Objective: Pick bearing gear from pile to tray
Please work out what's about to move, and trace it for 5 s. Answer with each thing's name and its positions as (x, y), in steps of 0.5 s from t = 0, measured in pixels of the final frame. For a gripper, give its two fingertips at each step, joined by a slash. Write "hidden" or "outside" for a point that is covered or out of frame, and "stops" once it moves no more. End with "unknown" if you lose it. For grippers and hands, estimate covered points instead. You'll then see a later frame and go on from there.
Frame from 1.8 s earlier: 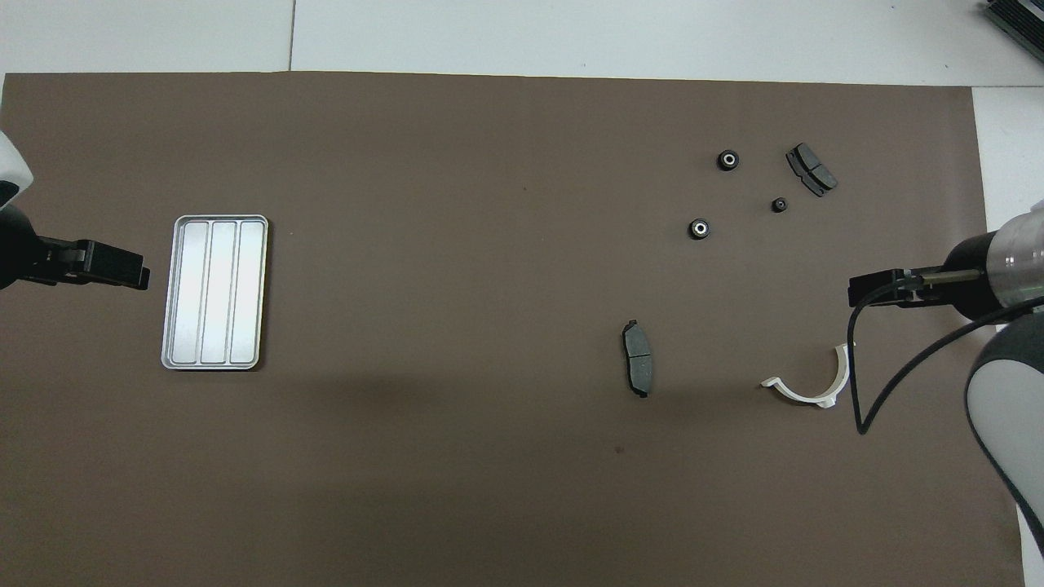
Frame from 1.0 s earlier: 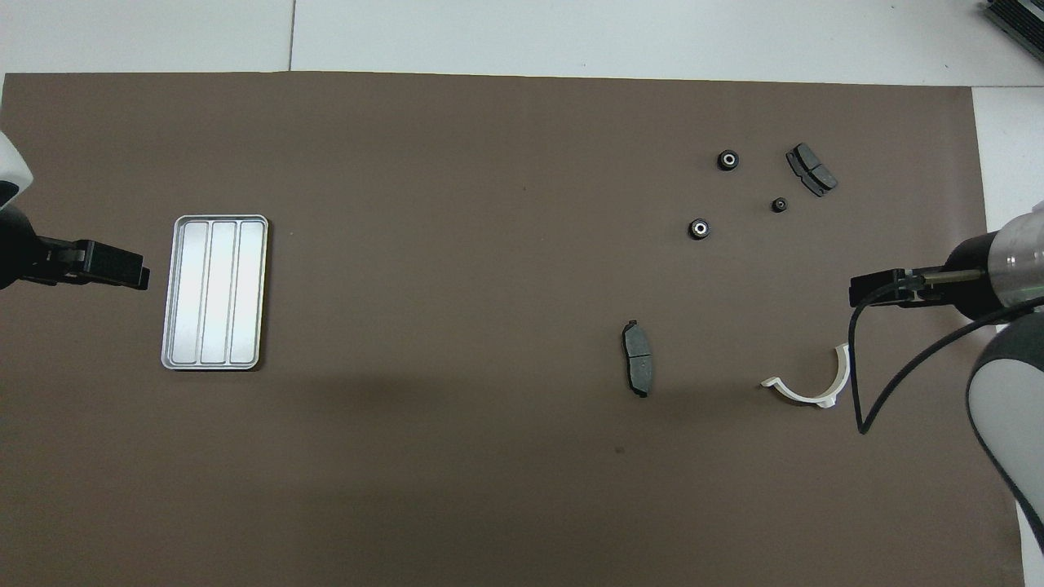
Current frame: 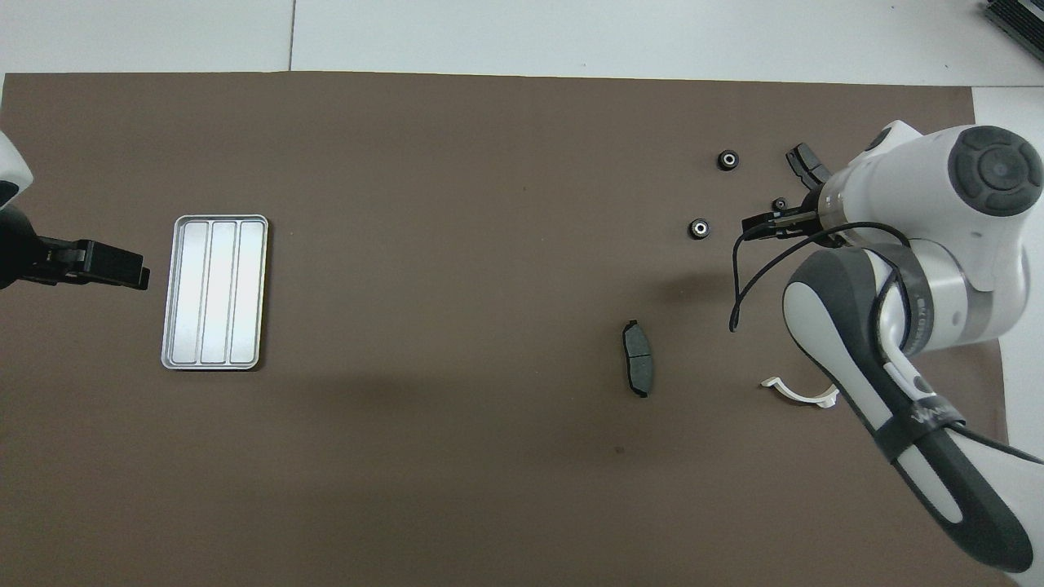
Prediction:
robot's left gripper: (138, 278)/(52, 274) (138, 278)/(52, 274) (138, 278)/(52, 274) (138, 278)/(52, 274) (138, 278)/(52, 274) (138, 278)/(52, 274) (138, 278)/(52, 274) (138, 278)/(52, 274) (138, 278)/(52, 274) (137, 276)/(51, 273) (160, 259)/(80, 262)
robot's right gripper: (811, 219)/(748, 228) (756, 209)/(700, 218) (730, 198)/(676, 206) (729, 220)/(676, 226) (714, 221)/(680, 225) (706, 221)/(687, 223) (703, 202)/(683, 205) (610, 188)/(589, 194) (499, 225)/(479, 234) (431, 279)/(413, 290) (432, 269)/(391, 290)

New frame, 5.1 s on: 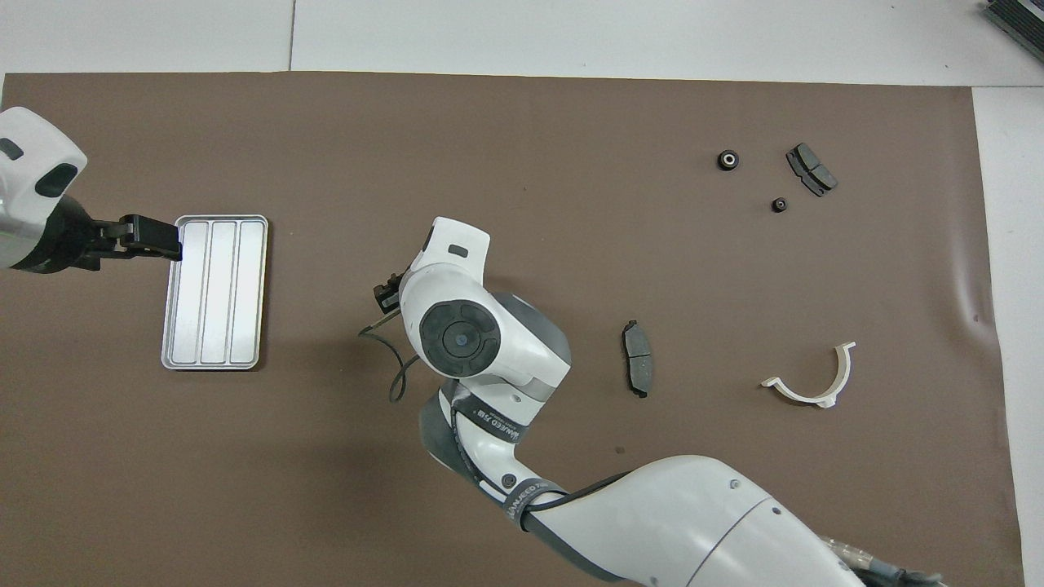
black bearing gear with silver centre: hidden (414, 297) (414, 297) (414, 297) hidden hidden (310, 276) (185, 299) (219, 323) (228, 322) (230, 321)
black bearing gear with silver centre: (728, 160) (728, 160) (728, 160) (728, 160) (728, 160) (728, 160) hidden hidden (626, 157) (502, 204) (416, 252)
robot's left gripper: (169, 253)/(90, 260) (282, 234)/(219, 263) (387, 258)/(335, 292) (422, 266)/(378, 298) (426, 279)/(397, 301) (418, 284)/(401, 297) (287, 255)/(266, 267) (188, 287)/(166, 296) (224, 320)/(204, 328) (231, 311)/(208, 320) (231, 278)/(171, 300)
robot's right gripper: (447, 255)/(398, 279) (577, 162)/(524, 172) (751, 117)/(701, 118) (761, 142)/(722, 142) (741, 162)/(704, 162) (741, 162)/(708, 163) (751, 158)/(724, 159) (746, 157)/(726, 157) (644, 154)/(624, 158) (511, 190)/(492, 200) (419, 248)/(401, 260)

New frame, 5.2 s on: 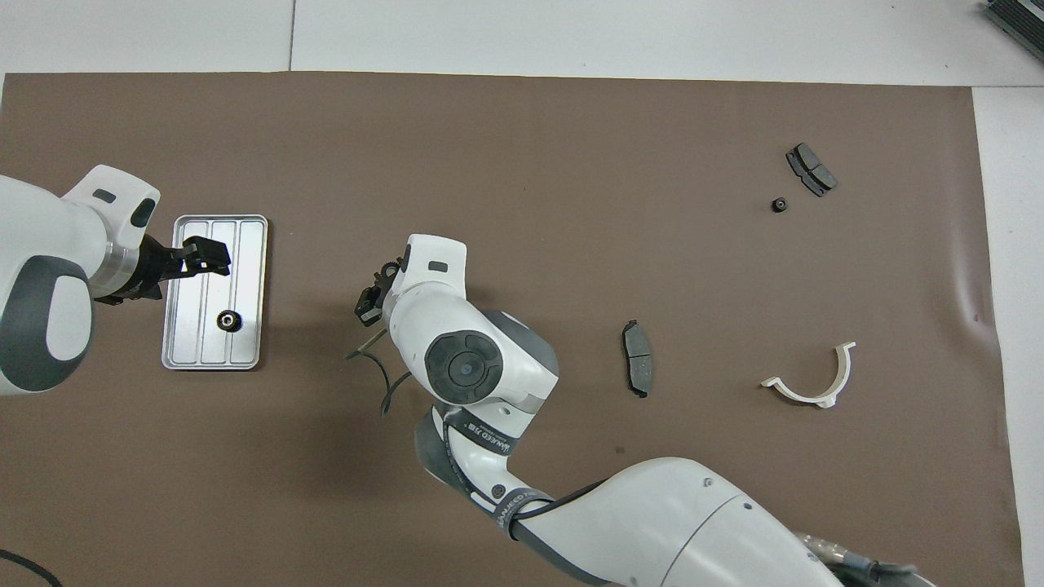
black bearing gear with silver centre: (390, 271) (374, 291) (380, 297) (380, 297) (380, 297) (380, 297) (382, 295) (315, 278) (190, 292) (187, 326) (199, 336)
robot's left gripper: (217, 264)/(153, 287) (210, 256)/(143, 279) (296, 244)/(236, 270) (402, 258)/(352, 286) (403, 265)/(356, 292) (397, 278)/(357, 301) (387, 284)/(369, 295) (328, 261)/(309, 272) (197, 280)/(175, 289) (203, 324)/(183, 332) (212, 316)/(164, 333)
robot's right gripper: (391, 272)/(373, 285) (403, 266)/(376, 283) (497, 203)/(469, 214) (679, 163)/(649, 166) (777, 174)/(744, 173) (815, 183)/(783, 178) (797, 202)/(767, 198) (791, 217)/(768, 214) (793, 214)/(771, 211) (800, 208)/(775, 203) (798, 199)/(773, 195)

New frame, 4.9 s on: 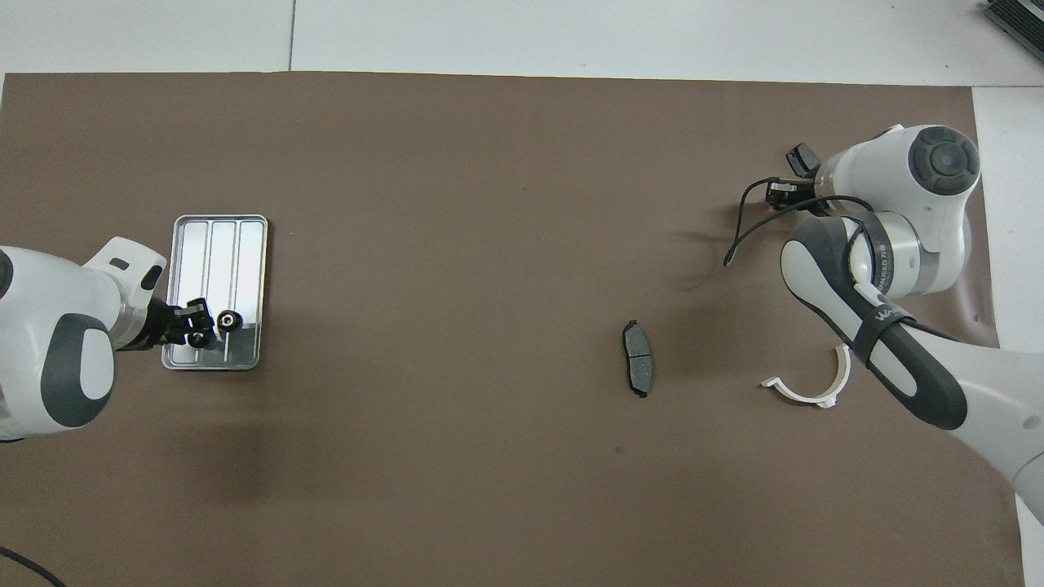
small black gear: (780, 205) hidden hidden hidden hidden hidden hidden (398, 292) (398, 292) (398, 292) hidden
robot's left gripper: (210, 322)/(172, 336) (193, 281)/(130, 301) (193, 258)/(122, 275) (219, 254)/(143, 265) (228, 253)/(151, 263) (236, 251)/(160, 260) (246, 248)/(171, 258) (297, 237)/(233, 260) (394, 256)/(341, 281) (414, 271)/(382, 289) (409, 284)/(382, 298)
robot's right gripper: (799, 202)/(774, 198) (793, 200)/(770, 196) (785, 200)/(771, 198) (665, 194)/(651, 195) (480, 220)/(466, 227) (402, 272)/(389, 280) (410, 260)/(382, 275) (499, 176)/(467, 185) (683, 159)/(650, 161) (821, 195)/(784, 198) (967, 255)/(910, 261)

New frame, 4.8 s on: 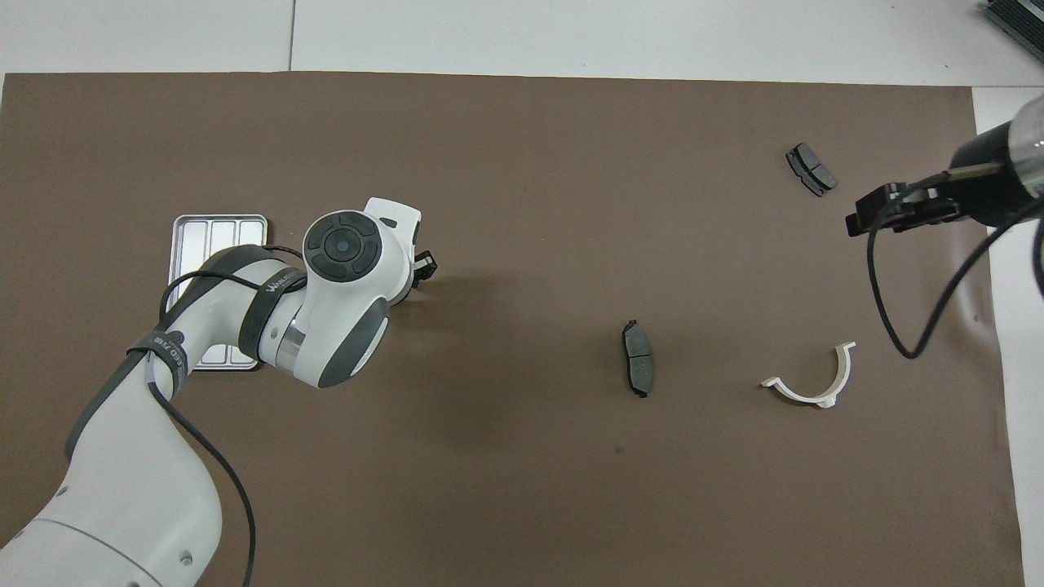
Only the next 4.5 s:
robot's left gripper: (409, 281)/(383, 296) (407, 286)/(385, 298) (395, 285)/(382, 292) (254, 254)/(239, 261) (209, 271)/(194, 275) (228, 274)/(205, 279) (231, 256)/(165, 256) (239, 263)/(166, 259) (175, 273)/(90, 273) (172, 278)/(86, 278)
robot's right gripper: (928, 238)/(885, 241) (980, 251)/(907, 263) (989, 249)/(913, 260) (997, 270)/(917, 284) (959, 283)/(881, 299) (964, 285)/(886, 297) (943, 273)/(864, 288) (942, 271)/(862, 277) (925, 266)/(848, 268) (927, 263)/(850, 264)

